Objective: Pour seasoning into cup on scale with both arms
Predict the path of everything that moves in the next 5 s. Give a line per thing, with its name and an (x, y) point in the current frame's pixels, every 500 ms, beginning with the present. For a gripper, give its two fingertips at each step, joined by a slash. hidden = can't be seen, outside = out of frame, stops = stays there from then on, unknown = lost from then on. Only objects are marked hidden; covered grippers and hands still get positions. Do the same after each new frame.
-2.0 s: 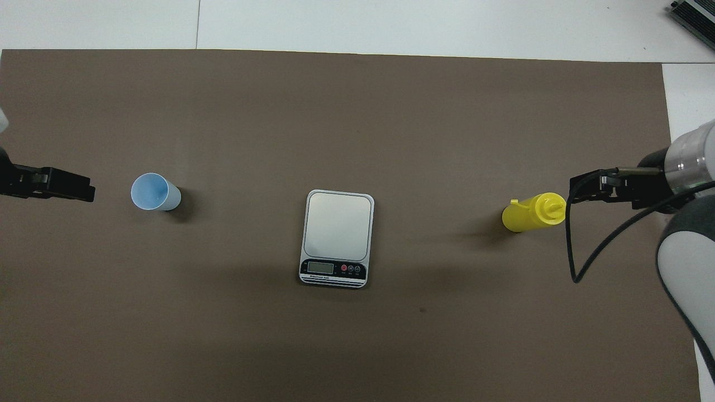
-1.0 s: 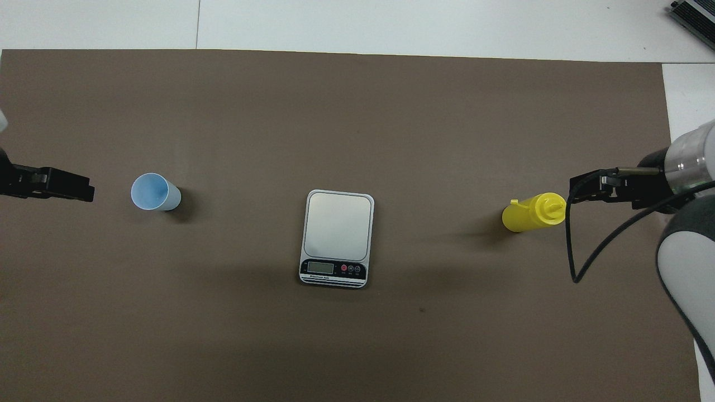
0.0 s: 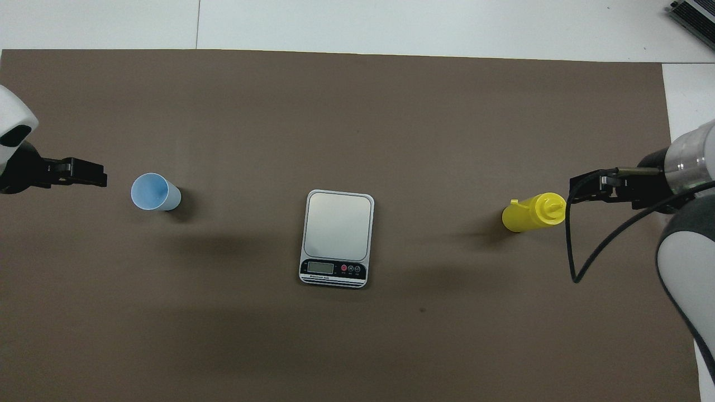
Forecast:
blue cup: (156, 192) (156, 192) (157, 192) (157, 191) (161, 184) (185, 172) (269, 189) (329, 213) (335, 218) stops
robot's left gripper: (99, 178)/(45, 180) (133, 183)/(88, 191) (147, 188)/(107, 199) (151, 195)/(131, 201) (137, 187)/(135, 187) (156, 172)/(154, 172) (260, 191)/(258, 192) (313, 215)/(311, 215) (324, 220)/(322, 220) (334, 215)/(306, 219) (270, 175)/(223, 180)
robot's right gripper: (632, 201)/(574, 196) (632, 202)/(574, 196) (632, 202)/(574, 196) (632, 202)/(574, 196) (632, 202)/(574, 196) (632, 202)/(574, 196) (636, 202)/(577, 196) (636, 202)/(577, 196) (636, 202)/(578, 196) (632, 197)/(576, 180) (635, 183)/(590, 152)

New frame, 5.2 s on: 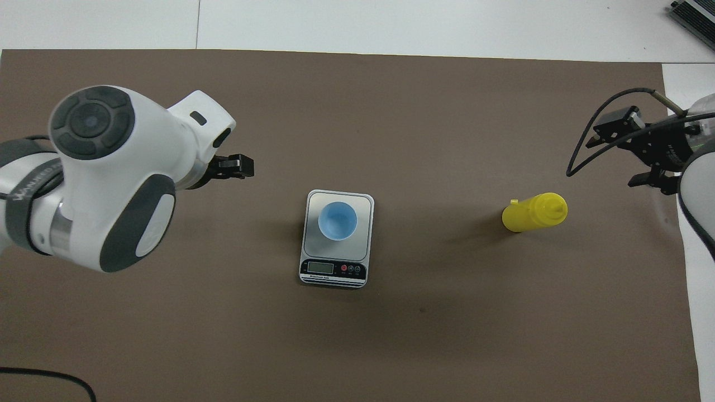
yellow squeeze bottle: (534, 212) (534, 212) (534, 212) (533, 213) (520, 207) (487, 180) (448, 153) (412, 133) (387, 139) (386, 143) (386, 146)
robot's left gripper: (240, 170)/(190, 174) (134, 170)/(78, 169) (75, 177)/(12, 172) (84, 182)/(22, 175) stops
robot's right gripper: (631, 179)/(591, 144) (600, 192)/(571, 155) (571, 205)/(550, 167) (545, 228)/(528, 191) (522, 227)/(512, 201) (481, 201)/(477, 175) (461, 167)/(461, 138) (419, 138)/(415, 109) (395, 141)/(382, 118) (389, 147)/(371, 128) (395, 147)/(379, 129)

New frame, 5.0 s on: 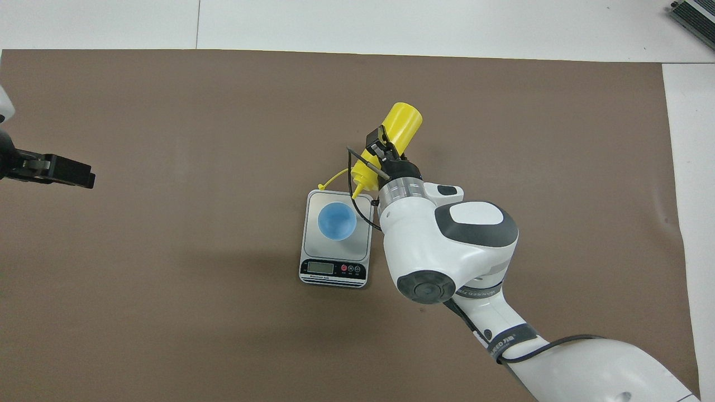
yellow squeeze bottle: (387, 146) (384, 145) (382, 145) (381, 143) (382, 136) (388, 129) (407, 129) (437, 134) (493, 151) (546, 187) (570, 200)
robot's right gripper: (395, 147)/(379, 129) (392, 146)/(375, 129) (391, 146)/(371, 131) (390, 143)/(370, 128) (387, 141)/(373, 120) (393, 134)/(393, 107) (403, 138)/(413, 109) (443, 153)/(451, 125) (493, 171)/(495, 143) (534, 201)/(534, 174) (560, 217)/(558, 192)

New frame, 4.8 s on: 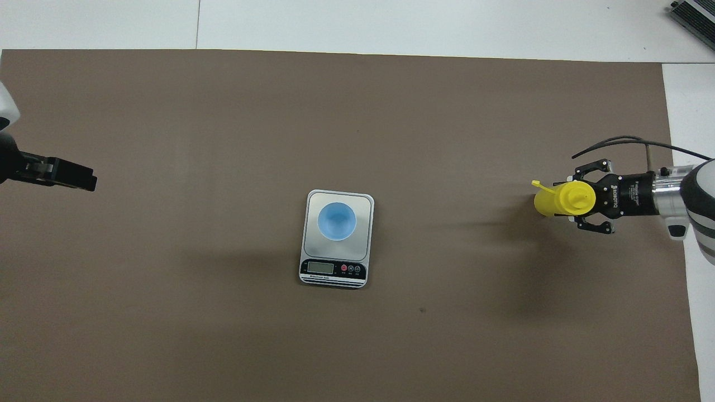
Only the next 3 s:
yellow squeeze bottle: (564, 199) (581, 202) (584, 197) stops
robot's right gripper: (555, 212)/(553, 186) (571, 216)/(570, 188) (612, 209)/(608, 168) (646, 207)/(618, 175) (634, 186)/(595, 163) (606, 186)/(558, 173) (611, 189)/(554, 180)

